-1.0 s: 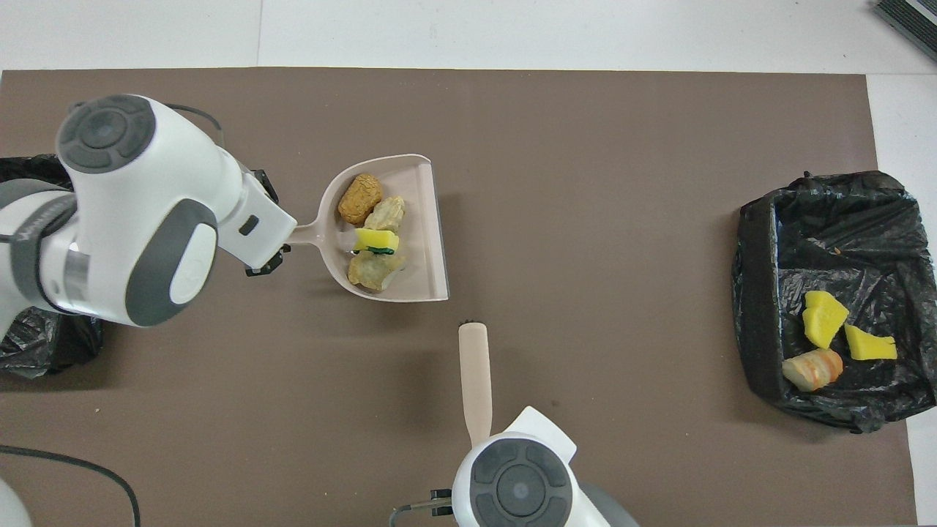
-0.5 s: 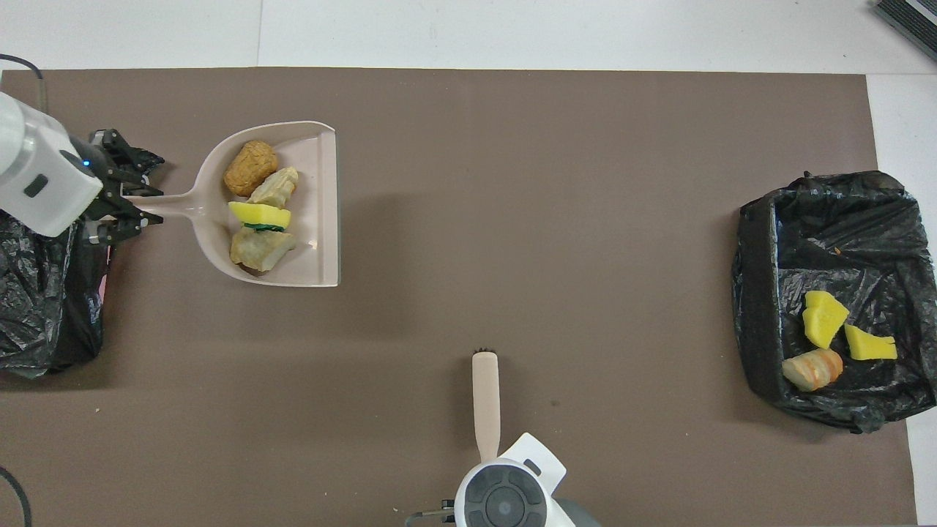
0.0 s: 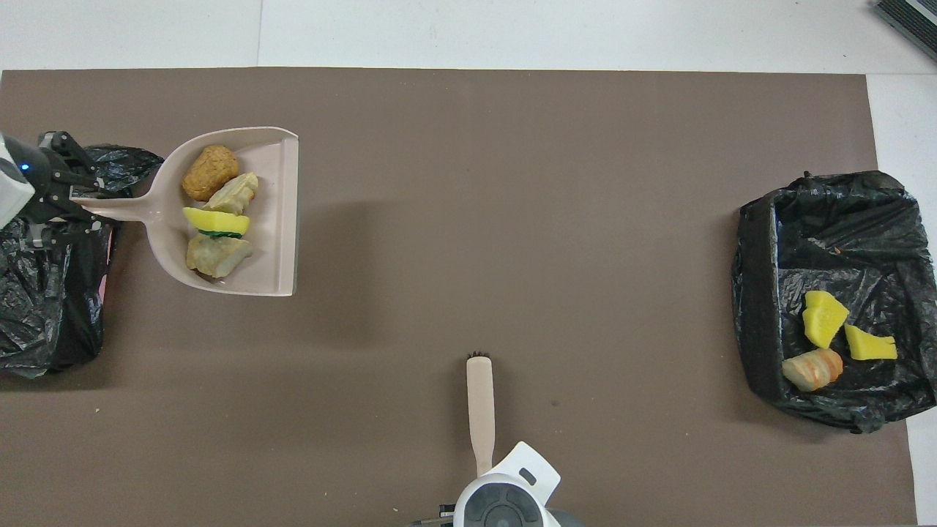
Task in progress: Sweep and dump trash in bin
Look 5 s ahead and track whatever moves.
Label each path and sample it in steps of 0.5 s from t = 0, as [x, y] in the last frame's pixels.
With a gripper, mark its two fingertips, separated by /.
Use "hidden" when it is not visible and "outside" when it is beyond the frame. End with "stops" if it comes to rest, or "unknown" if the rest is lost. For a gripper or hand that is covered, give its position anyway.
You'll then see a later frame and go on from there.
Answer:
beige dustpan: [218, 211] [95, 236] [44, 239] [7, 239] hidden hidden [7, 222] [66, 205] [175, 195] [282, 203] [365, 217]
brown nugget: [211, 171] [92, 190] hidden hidden [3, 258] [4, 259] hidden hidden hidden hidden hidden
small pastry piece: [233, 193] [114, 216] hidden hidden [38, 240] [38, 240] hidden [38, 240] hidden hidden hidden
yellow and green sponge piece: [217, 222] [94, 247] hidden hidden [22, 305] [24, 302] [25, 300] [25, 300] hidden hidden hidden
pale dumpling: [218, 255] [97, 279] hidden hidden [21, 341] [21, 340] [21, 340] [21, 340] [21, 340] hidden hidden
robot's left gripper: [41, 227]/[44, 205] outside outside outside outside outside outside outside [113, 267]/[88, 259] [259, 279]/[235, 277] [354, 301]/[330, 299]
robot's right gripper: [501, 508]/[485, 509] [509, 507]/[483, 509] [537, 461]/[478, 461] [586, 389]/[524, 380] [632, 316]/[566, 302] [679, 276]/[610, 260] [826, 227]/[749, 215] outside/[857, 269] outside/[873, 264] outside/[862, 266] outside/[857, 267]

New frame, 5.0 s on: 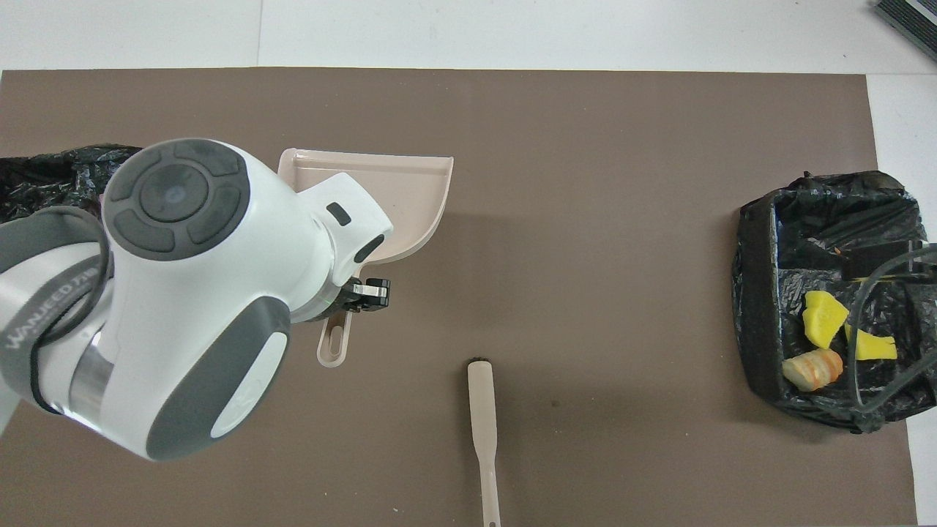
beige dustpan: [363, 217] [420, 224] [456, 234] [463, 233] [466, 236] stops
robot's left gripper: [351, 300]/[327, 298] [409, 303]/[387, 301] [457, 298]/[437, 297] [470, 301]/[452, 300] [462, 285]/[418, 284] [400, 245]/[339, 253] [322, 210]/[256, 223] [225, 212]/[154, 218] [150, 228]/[73, 227] [125, 239]/[42, 236] [124, 246]/[42, 243]

